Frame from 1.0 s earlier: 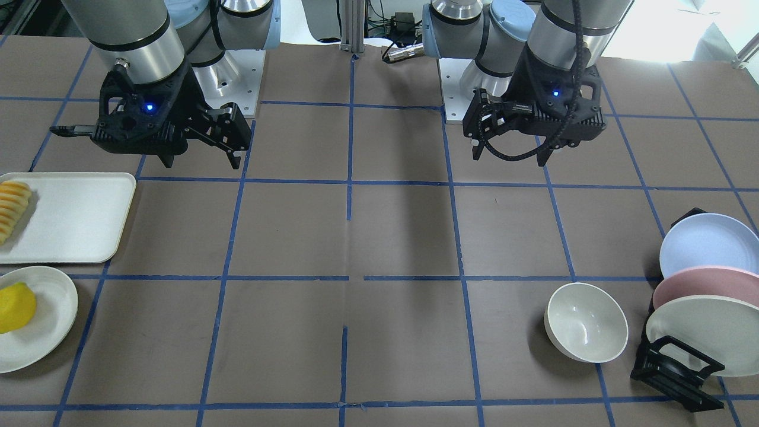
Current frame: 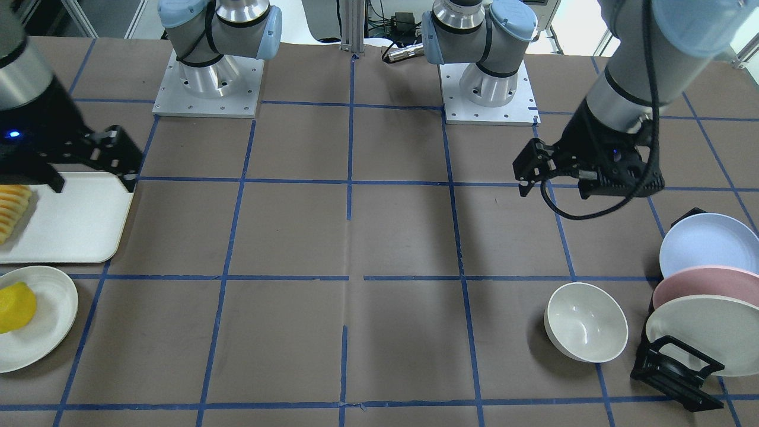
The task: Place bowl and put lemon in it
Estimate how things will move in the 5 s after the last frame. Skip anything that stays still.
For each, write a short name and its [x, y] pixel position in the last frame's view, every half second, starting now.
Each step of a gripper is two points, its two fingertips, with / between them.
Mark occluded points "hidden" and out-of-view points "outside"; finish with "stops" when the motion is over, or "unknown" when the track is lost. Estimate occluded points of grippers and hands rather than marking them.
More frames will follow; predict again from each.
white bowl: [586, 323] [586, 323] [586, 323] [586, 323] [585, 323] [581, 322] [572, 319] [482, 299] [403, 282] [382, 279] [361, 276]
yellow lemon: [13, 307] [13, 307] [13, 307] [13, 307] [10, 306] [7, 296] [16, 265] [85, 241] [152, 227] [195, 244] [238, 261]
robot's left gripper: [577, 195]/[522, 192] [627, 279]/[577, 275] [638, 309]/[592, 305] [625, 315]/[583, 311] [618, 317]/[580, 314] [607, 322]/[594, 321] [599, 322]/[599, 322] [547, 308]/[547, 308] [416, 284]/[416, 284] [368, 274]/[368, 274] [378, 271]/[378, 271]
robot's right gripper: [136, 189]/[70, 189] [7, 241]/outside [12, 285]/outside [39, 303]/outside [40, 305]/outside [28, 297]/outside [47, 262]/[11, 268] [111, 234]/[74, 237] [193, 222]/[156, 222] [226, 227]/[190, 225] [259, 253]/[223, 253]

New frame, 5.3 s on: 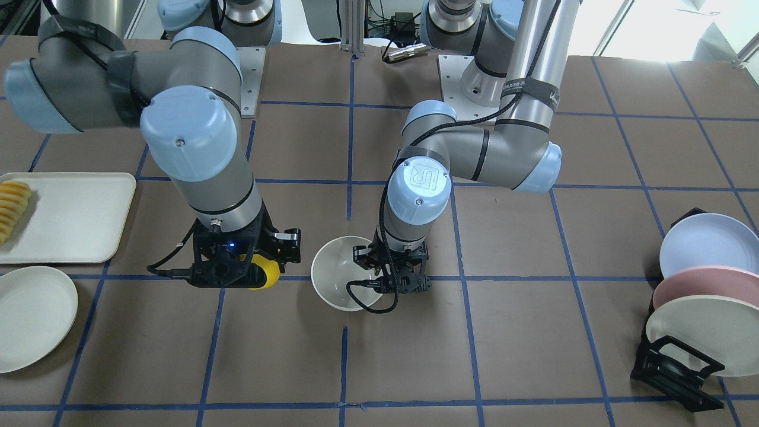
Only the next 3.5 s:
yellow lemon: [261, 270] [286, 271] [310, 273] [333, 275] [347, 277] stops
robot's left gripper: [384, 271]/[380, 271] [433, 261]/[388, 263] [506, 222]/[455, 220] [539, 176]/[483, 173] [548, 166]/[491, 164] [554, 156]/[496, 154] [563, 154]/[503, 153] [565, 153]/[505, 152]
robot's right gripper: [284, 265]/[250, 265] [310, 270]/[277, 270] [339, 265]/[308, 267] [363, 270]/[334, 272] [365, 272]/[337, 274] [371, 263]/[325, 266] [332, 218]/[278, 219] [262, 169]/[204, 165]

